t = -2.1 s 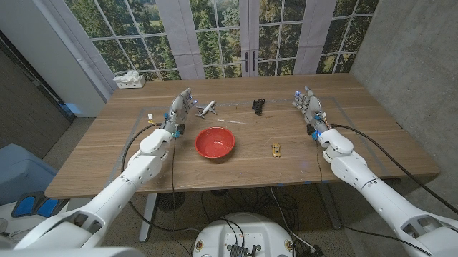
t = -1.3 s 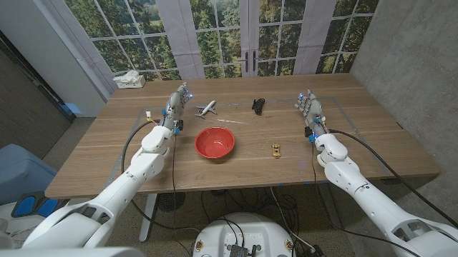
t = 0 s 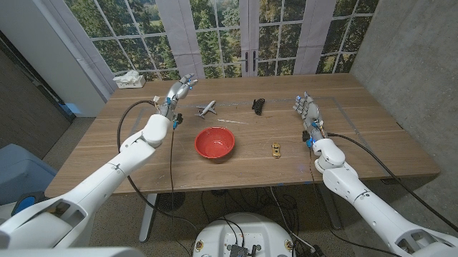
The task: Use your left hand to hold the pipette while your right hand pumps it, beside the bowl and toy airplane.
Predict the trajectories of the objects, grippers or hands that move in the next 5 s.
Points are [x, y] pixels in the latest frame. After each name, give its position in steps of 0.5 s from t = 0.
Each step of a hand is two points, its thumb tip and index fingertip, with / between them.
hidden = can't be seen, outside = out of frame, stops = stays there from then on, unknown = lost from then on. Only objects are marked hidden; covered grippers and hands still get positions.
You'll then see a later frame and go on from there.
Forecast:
left robot hand: [198, 81]/[193, 74] [203, 80]/[198, 71] [209, 82]/[202, 71] [214, 85]/[207, 72] [216, 89]/[213, 75] [216, 93]/[215, 78] [216, 97]/[217, 83] [215, 101]/[218, 87] [214, 104]/[218, 92] [215, 108]/[220, 97] [215, 111]/[221, 101]

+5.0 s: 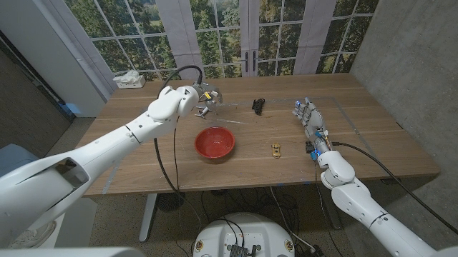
left robot hand: [215, 111]/[221, 101] [215, 114]/[223, 104] [215, 117]/[223, 108] [215, 120]/[224, 114] [216, 121]/[224, 116] [217, 122]/[224, 118] [218, 122]/[223, 119] [219, 122]/[223, 120] stops

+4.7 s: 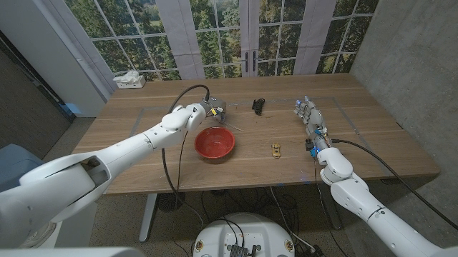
clear plastic pipette: [230, 125] [230, 120] [229, 114] [230, 108] [231, 103] [232, 99] [232, 97] [234, 94] [235, 93] [237, 92] [239, 93]
left robot hand: [220, 122]/[223, 120] [219, 116]/[222, 114] [219, 111]/[222, 109] [219, 104]/[223, 102] [220, 98]/[224, 96] [221, 95]/[224, 93] [222, 92]/[225, 90] [223, 89]/[226, 87] [224, 87]/[228, 85] [226, 85]/[230, 84] [230, 85]/[233, 84]
right robot hand: [298, 102]/[306, 96] [298, 101]/[304, 96] [298, 100]/[301, 96] [297, 101]/[297, 96] [295, 103]/[291, 95] [289, 101]/[286, 93] [280, 96]/[282, 90] [273, 95]/[277, 89] [268, 97]/[272, 89] [263, 98]/[267, 90] [257, 98]/[261, 91]

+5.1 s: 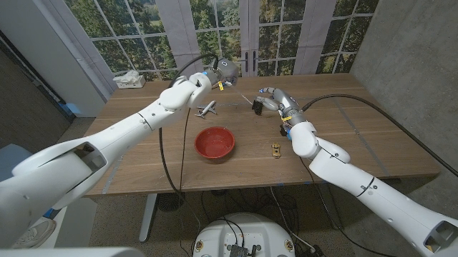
left robot hand: [230, 85]/[234, 84] [235, 85]/[238, 84] [237, 86]/[241, 84] [240, 86]/[243, 85] [241, 86]/[245, 85] [242, 86]/[245, 85] [243, 85]/[246, 84] [243, 85]/[246, 84] [243, 84]/[247, 84] [242, 84]/[246, 82] [240, 83]/[245, 81]
right robot hand: [256, 98]/[260, 91] [252, 98]/[254, 91] [248, 99]/[250, 93] [245, 99]/[247, 94] [243, 99]/[245, 94] [243, 99]/[245, 94] [244, 97]/[246, 92] [243, 97]/[246, 92] [242, 96]/[246, 92] [242, 96]/[246, 91] [242, 96]/[244, 89]

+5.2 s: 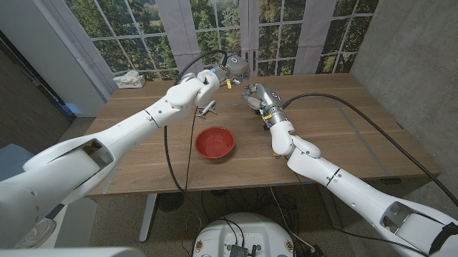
right robot hand: [242, 96]/[244, 88] [244, 95]/[245, 87] [245, 94]/[247, 86] [246, 94]/[250, 85] stops

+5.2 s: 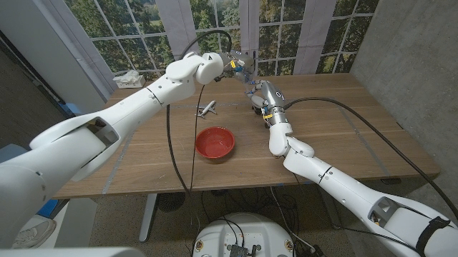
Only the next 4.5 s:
left robot hand: [245, 76]/[251, 76] [248, 76]/[252, 73] [251, 75]/[252, 67] [254, 74]/[253, 61] [250, 68]/[249, 59] [247, 64]/[246, 58] [245, 65]/[244, 59] [246, 66]/[246, 62] [250, 68]/[252, 65] [254, 70]/[255, 67]
right robot hand: [248, 94]/[252, 83] [249, 93]/[253, 83] [250, 93]/[253, 83] [250, 93]/[254, 83] [251, 92]/[255, 82] [252, 90]/[257, 80] [253, 88]/[258, 78] [253, 86]/[257, 75] [251, 84]/[255, 73] [250, 84]/[254, 73]

